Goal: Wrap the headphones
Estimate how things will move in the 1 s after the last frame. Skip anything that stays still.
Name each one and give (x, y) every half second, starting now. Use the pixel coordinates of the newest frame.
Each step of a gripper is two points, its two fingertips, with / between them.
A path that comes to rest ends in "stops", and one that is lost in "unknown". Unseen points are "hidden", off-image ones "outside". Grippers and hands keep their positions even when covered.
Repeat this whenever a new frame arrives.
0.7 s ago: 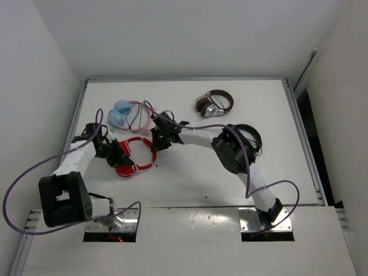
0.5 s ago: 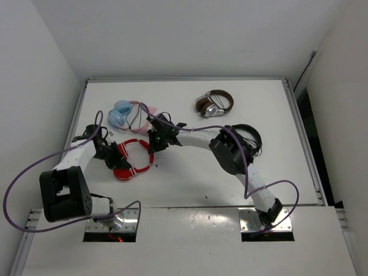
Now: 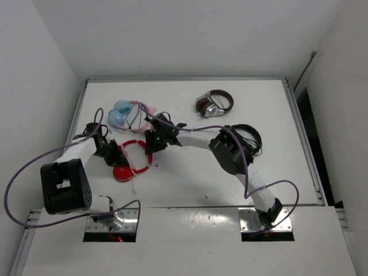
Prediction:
robot's left gripper: (128, 164)/(129, 164) (120, 134)/(125, 132) (141, 112)/(157, 115)
robot's right gripper: (147, 153)/(151, 152) (151, 127)/(162, 124) (207, 107)/(224, 103)

